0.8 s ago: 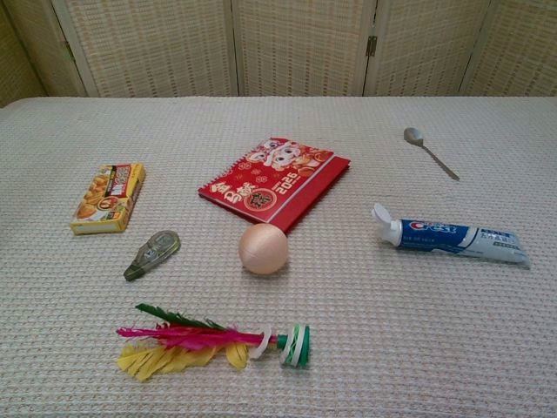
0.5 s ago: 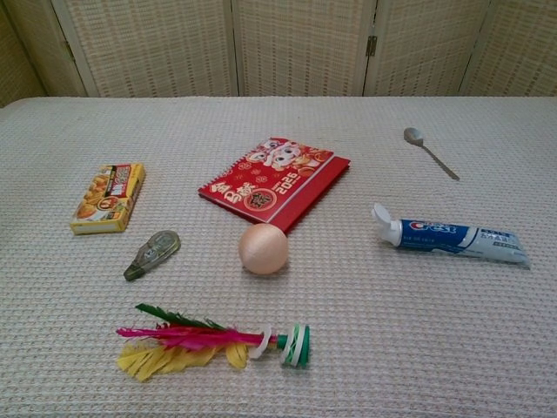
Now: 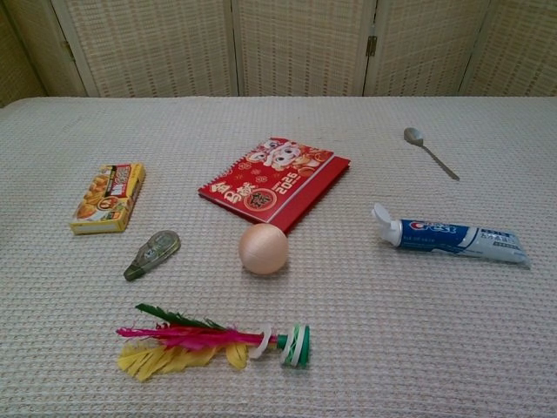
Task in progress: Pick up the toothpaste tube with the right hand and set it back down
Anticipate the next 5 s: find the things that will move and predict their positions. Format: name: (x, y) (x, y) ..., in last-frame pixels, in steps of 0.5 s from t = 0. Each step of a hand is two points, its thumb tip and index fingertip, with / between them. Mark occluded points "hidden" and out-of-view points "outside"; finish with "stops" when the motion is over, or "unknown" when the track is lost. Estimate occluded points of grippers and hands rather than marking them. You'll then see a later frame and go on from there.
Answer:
blue Crest toothpaste tube: (453, 239) (453, 239) (453, 239) (453, 239) (451, 237) (437, 221) (383, 178) (336, 155) (320, 156) (315, 157) (307, 150)
left robot hand: outside outside outside outside outside outside (53, 155)/(101, 87) (97, 158)/(152, 106) (149, 169)/(210, 134) (164, 183)/(226, 150) (163, 188)/(224, 153)
right robot hand: outside (513, 237)/(475, 157) (475, 251)/(445, 197) (454, 252)/(433, 217) (448, 247)/(429, 219) (429, 227)/(412, 203) (378, 184)/(357, 163) (334, 162)/(309, 142) (316, 162)/(291, 144) (311, 162)/(288, 145) (304, 155)/(282, 136)

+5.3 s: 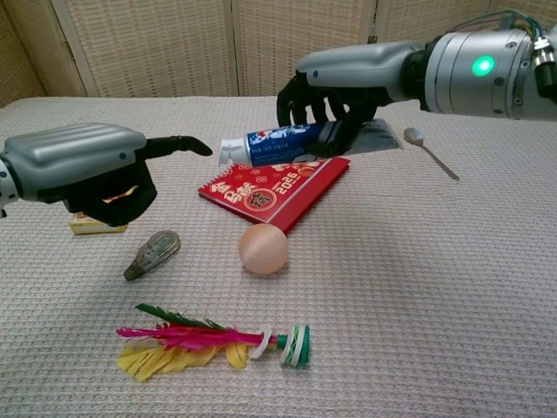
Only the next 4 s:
blue Crest toothpaste tube: (309, 143) (278, 153) (223, 166) (179, 162) (162, 160) (192, 159) (279, 166) (366, 215) (359, 238)
left robot hand: (154, 192)/(211, 153) (147, 133)/(184, 84) (144, 56)/(162, 21) (161, 10)/(180, 2) (181, 5)/(196, 0) (172, 19)/(186, 9) (132, 53)/(143, 32) (86, 95)/(90, 59) (55, 125)/(50, 67)
right robot hand: (305, 149)/(284, 127) (279, 159)/(261, 133) (226, 173)/(216, 141) (182, 169)/(177, 137) (165, 165)/(163, 131) (191, 163)/(188, 130) (276, 170)/(265, 141) (372, 203)/(350, 178) (411, 162)/(370, 125)

